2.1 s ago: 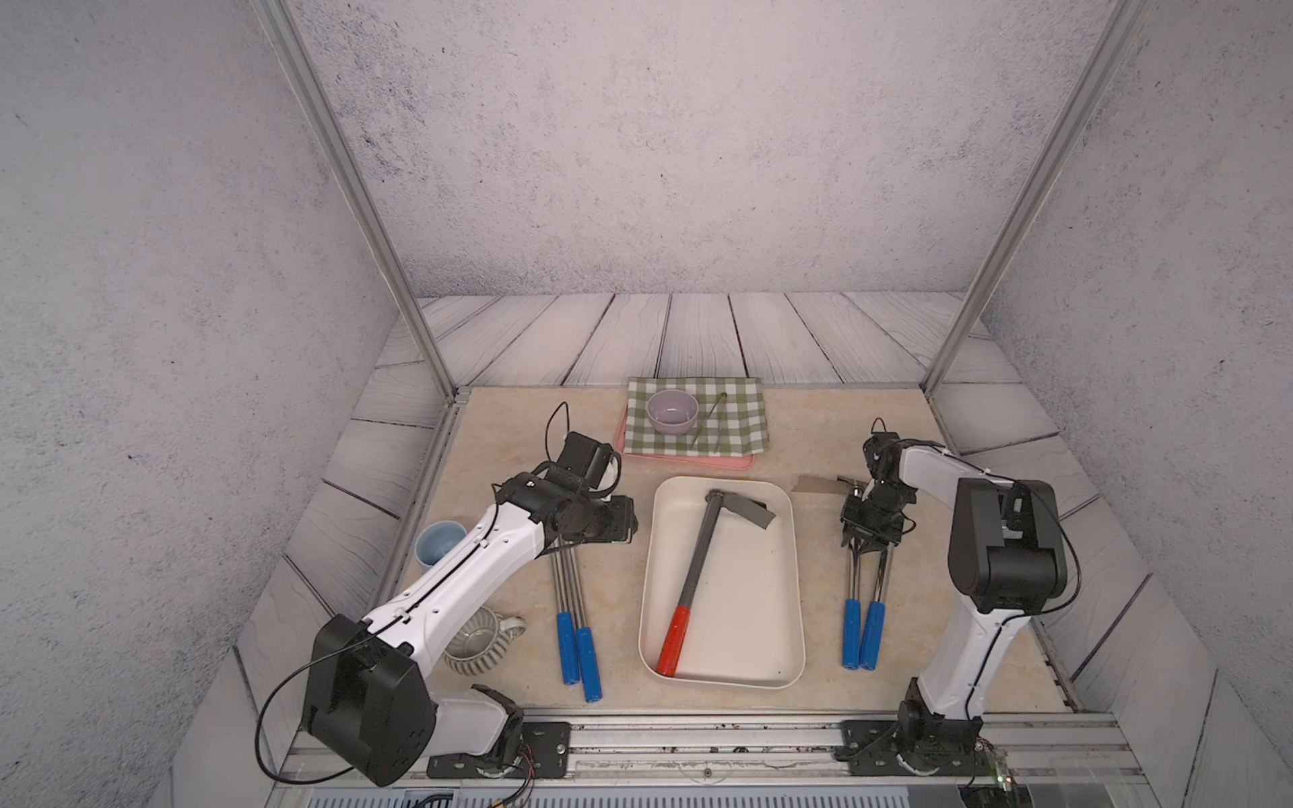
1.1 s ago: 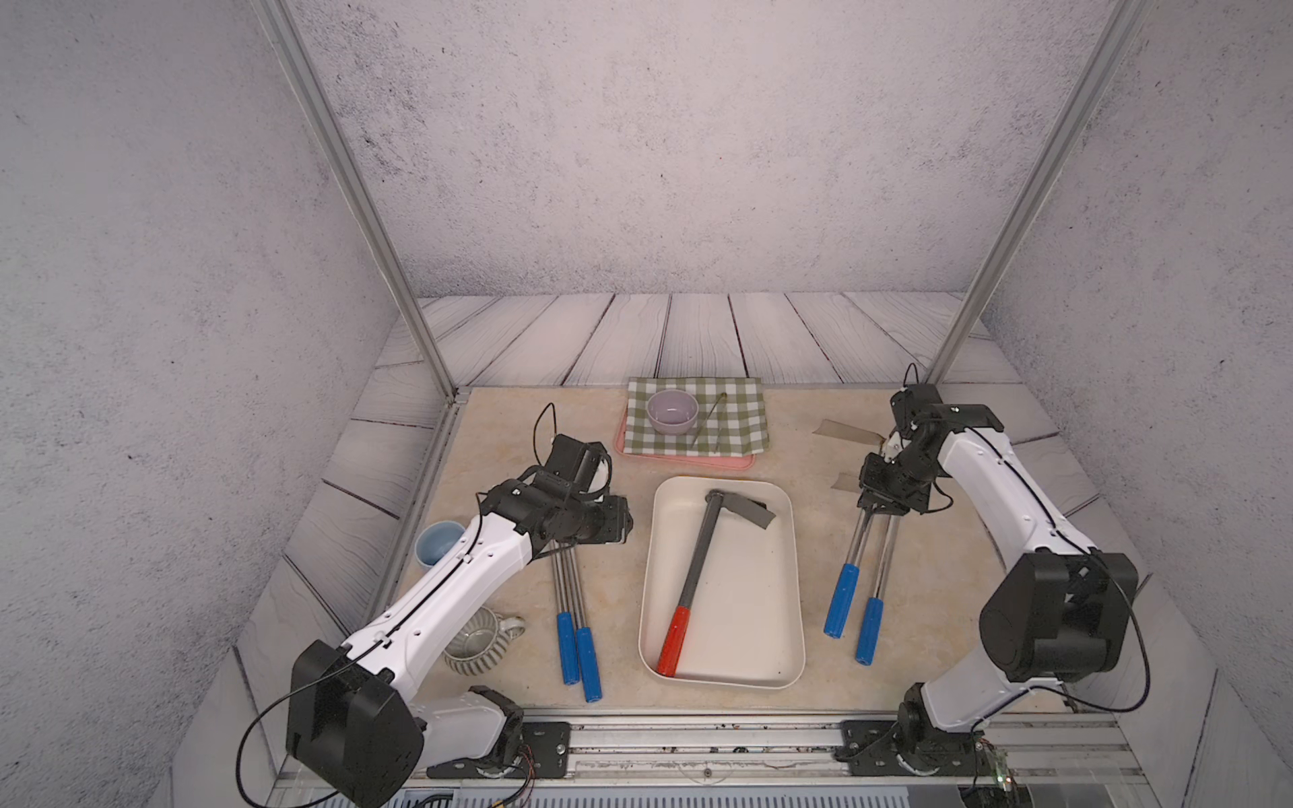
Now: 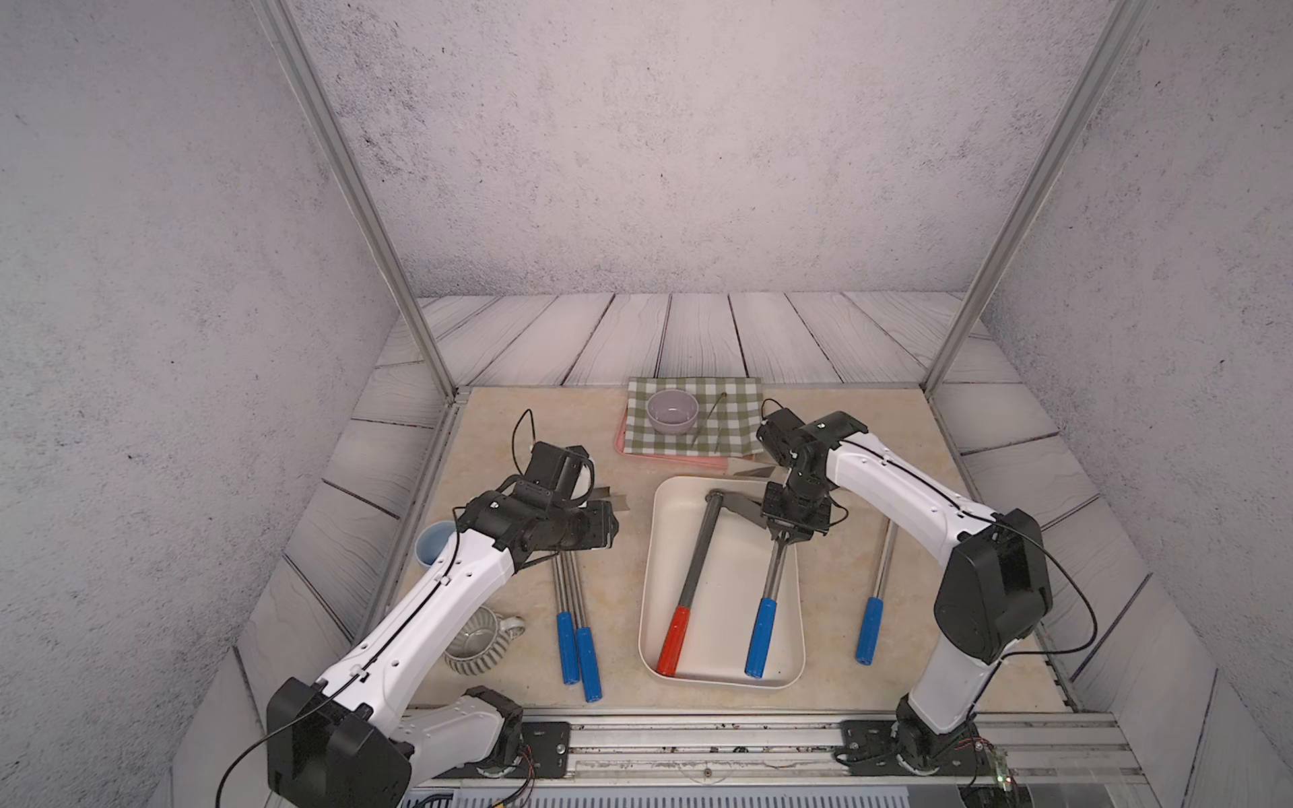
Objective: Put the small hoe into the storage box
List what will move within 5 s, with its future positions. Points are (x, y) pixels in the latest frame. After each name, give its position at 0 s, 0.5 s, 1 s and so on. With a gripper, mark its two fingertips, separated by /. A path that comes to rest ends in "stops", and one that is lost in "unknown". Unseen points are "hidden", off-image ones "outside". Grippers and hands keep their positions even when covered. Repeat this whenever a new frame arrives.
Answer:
blue-handled small hoe: (772, 572) (765, 575) (760, 579) (756, 581) (753, 582) stops
robot's right gripper: (775, 537)/(787, 541) (766, 545)/(778, 548) (762, 549)/(774, 553) (759, 550)/(771, 554) (759, 553)/(771, 557) (754, 555)/(766, 559) (756, 554)/(768, 559) (754, 561)/(765, 566) (752, 563)/(769, 569) (749, 562)/(773, 570) (752, 542)/(779, 551)

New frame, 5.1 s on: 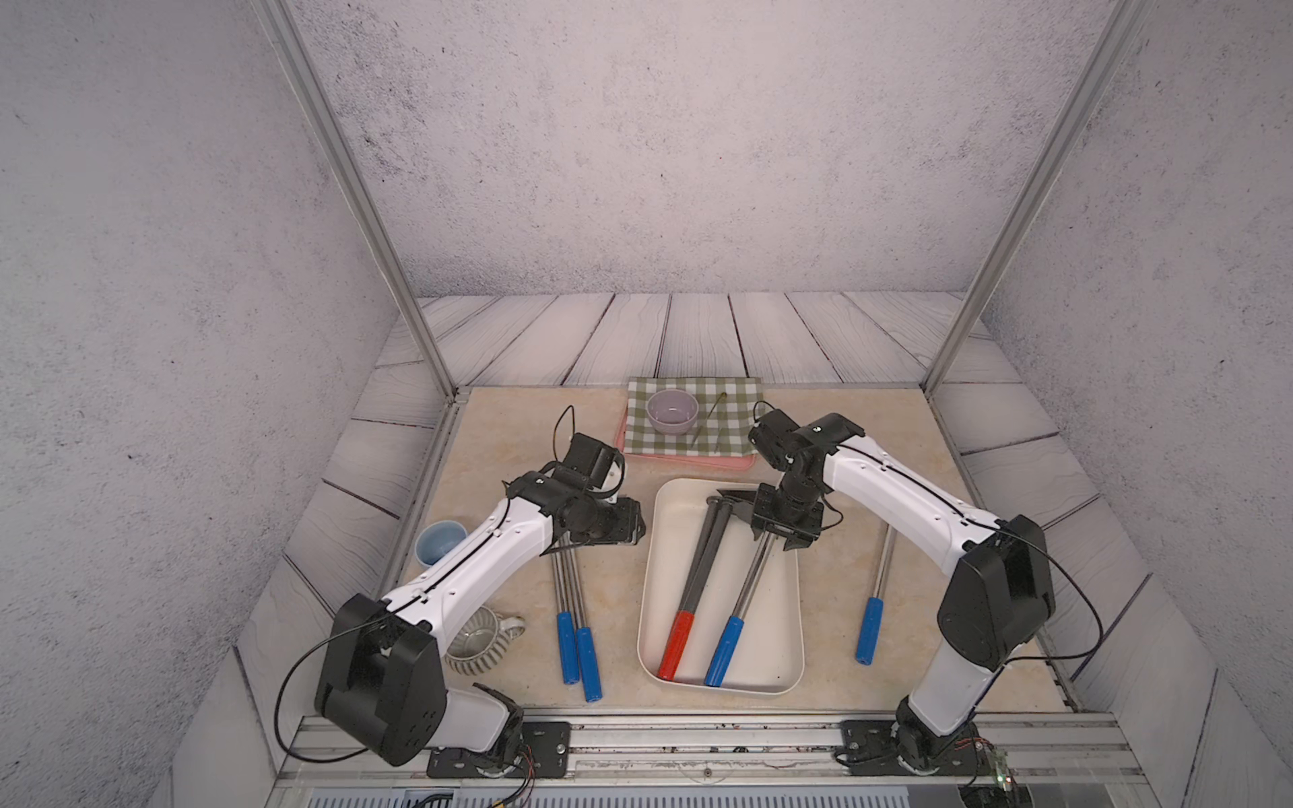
red-handled small hoe: (697, 582) (697, 582) (697, 582) (693, 581) (683, 578) (673, 575) stops
robot's left gripper: (618, 531)/(644, 531) (683, 530)/(708, 539) (694, 538)/(719, 549) (702, 542)/(717, 549) (696, 540)/(707, 544) (683, 535)/(694, 539) (673, 531)/(684, 534) stops
robot's right gripper: (758, 537)/(785, 547) (799, 529)/(826, 541) (805, 536)/(832, 548) (804, 540)/(831, 552) (804, 540)/(831, 552) (802, 539)/(828, 551) (796, 543)/(822, 555) (755, 535)/(780, 545) (746, 535)/(763, 543) stops

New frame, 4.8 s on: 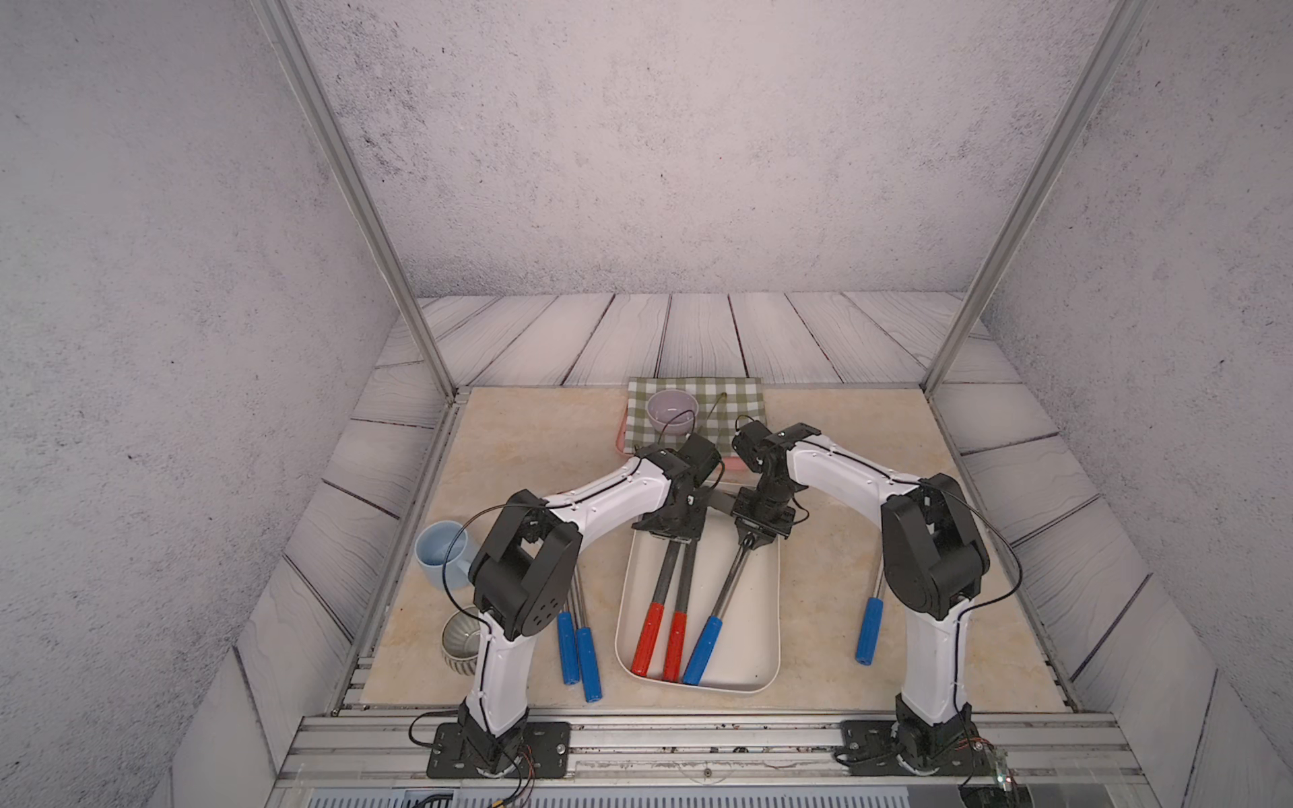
blue-handled small hoe: (725, 586) (725, 586) (725, 586) (725, 586) (725, 586) (725, 586) (725, 586) (739, 584) (746, 583) stops
red-handled small hoe: (667, 576) (669, 578) (670, 579) (671, 580) (671, 580) (672, 580) (673, 580) (685, 576) (693, 576) stops
red-handled small hoe: (687, 580) (687, 580) (687, 580) (687, 580) (687, 580) (687, 580) (687, 580) (700, 578) (708, 578) stops
white storage box: (699, 584) (699, 584) (699, 584) (699, 584) (699, 584) (700, 584) (701, 584) (713, 582) (723, 581) (731, 579) (733, 578)
robot's left gripper: (673, 534)/(684, 537) (673, 535)/(685, 537) (678, 533)/(698, 535) (671, 514)/(700, 517) (620, 525)/(649, 527) (619, 545)/(645, 547) (637, 551)/(646, 550) (652, 547)/(660, 546) (655, 549)/(660, 548) (660, 550)/(661, 550) (651, 541)/(672, 538)
robot's right gripper: (743, 544)/(753, 549) (740, 540)/(762, 547) (754, 517)/(780, 526) (780, 510)/(808, 519) (844, 518)/(870, 535) (842, 518)/(869, 534) (847, 527)/(877, 542) (872, 539)/(909, 558) (875, 549)/(910, 569) (879, 543)/(914, 563) (874, 541)/(905, 559)

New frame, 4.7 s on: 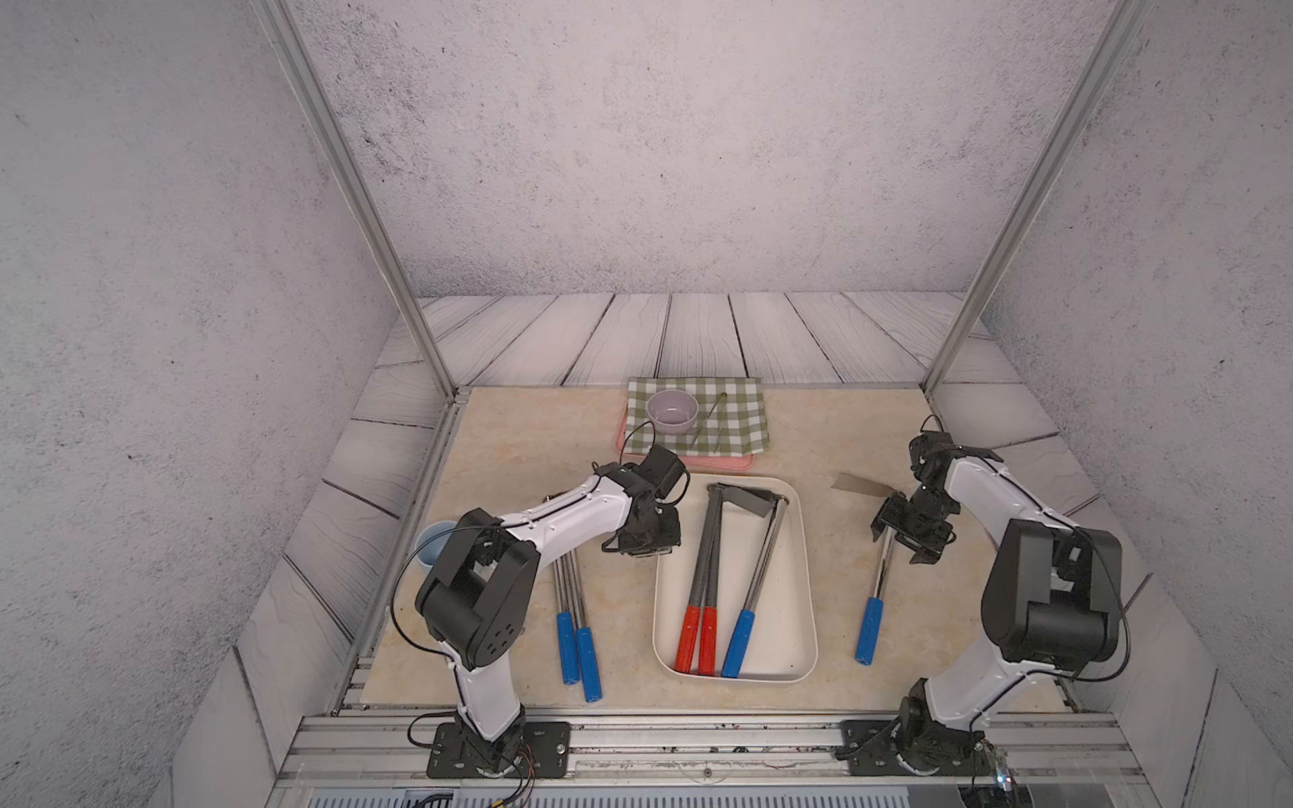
blue-handled small hoe: (877, 570) (877, 570) (877, 570) (879, 564) (887, 541) (855, 527) (808, 539) (785, 552) (778, 558) (770, 564) (760, 574)
robot's left gripper: (657, 550)/(667, 549) (649, 525)/(671, 521) (631, 515)/(654, 512) (624, 520)/(647, 516) (620, 523)/(643, 520) (609, 520)/(632, 515) (600, 525)/(623, 520) (594, 529)/(617, 523) stops
robot's right gripper: (878, 540)/(912, 561) (874, 547)/(898, 561) (873, 549)/(890, 559) (873, 554)/(887, 562) (889, 529)/(900, 536) (853, 503)/(867, 507) (807, 517)/(820, 520) (786, 527)/(799, 529) (778, 531)/(791, 533) (772, 540)/(784, 542) (762, 549)/(774, 552)

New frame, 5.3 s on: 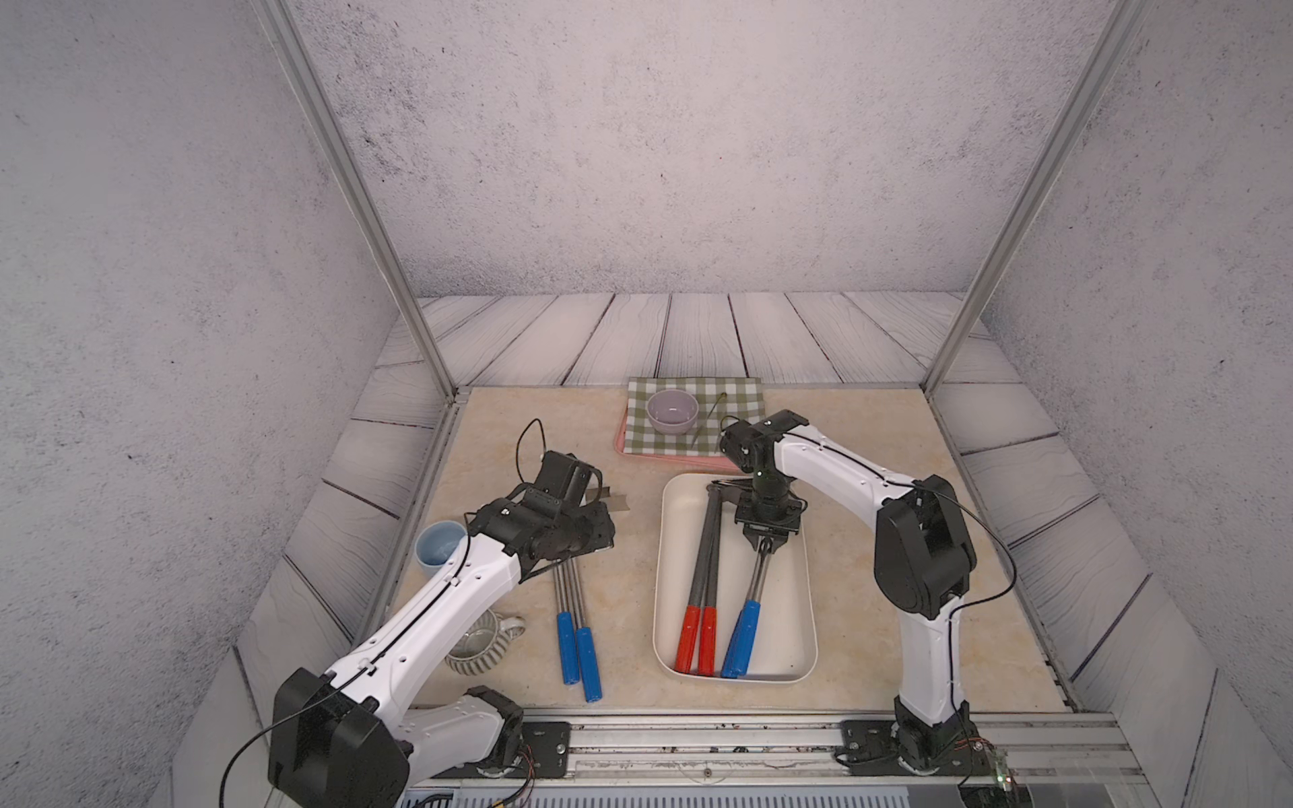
robot's left gripper: (589, 534)/(612, 528) (589, 534)/(611, 528) (588, 534)/(611, 528) (589, 535)/(612, 529) (592, 533)/(614, 527) (592, 533)/(615, 527) (591, 534)/(614, 528) (584, 532)/(607, 527) (565, 537)/(591, 531) (541, 540)/(565, 535) (557, 546)/(577, 541)
robot's right gripper: (756, 549)/(772, 552) (748, 547)/(772, 553) (765, 514)/(790, 524) (762, 526)/(779, 533) (763, 540)/(774, 545) (759, 545)/(776, 553) (745, 517)/(794, 538) (767, 491)/(822, 507) (807, 520)/(860, 542) (825, 515)/(874, 535) (827, 509)/(875, 527)

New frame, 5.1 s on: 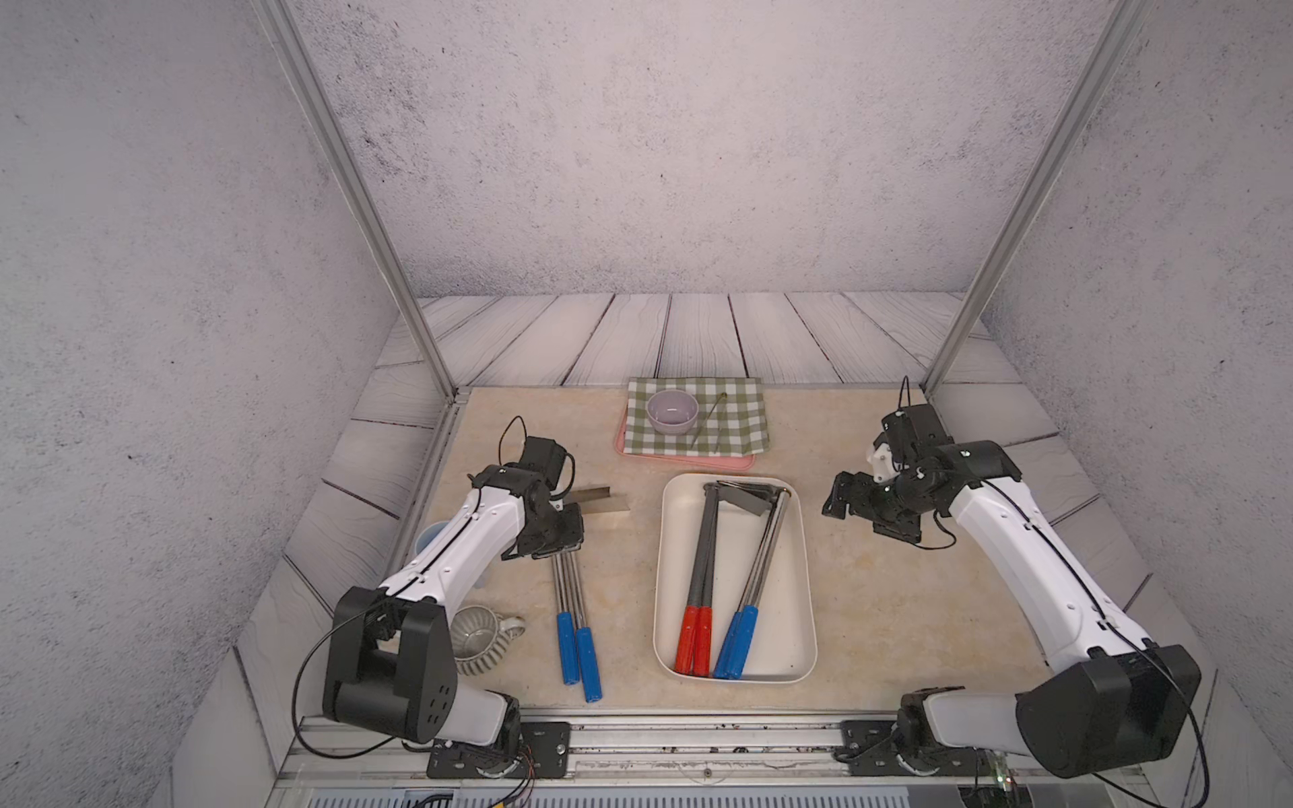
blue-handled small hoe: (584, 594) (584, 594) (584, 594) (589, 594) (592, 594) (594, 582) (592, 577) (600, 566) (638, 556) (655, 550) (673, 543)
robot's left gripper: (560, 549)/(578, 545) (562, 552)/(578, 547) (565, 559)/(581, 555) (575, 562)/(590, 558) (580, 561)/(594, 557) (581, 559)/(593, 557) (585, 540)/(597, 538) (593, 513)/(606, 511) (643, 502)/(657, 503) (663, 493)/(676, 495) (666, 498)/(678, 500)

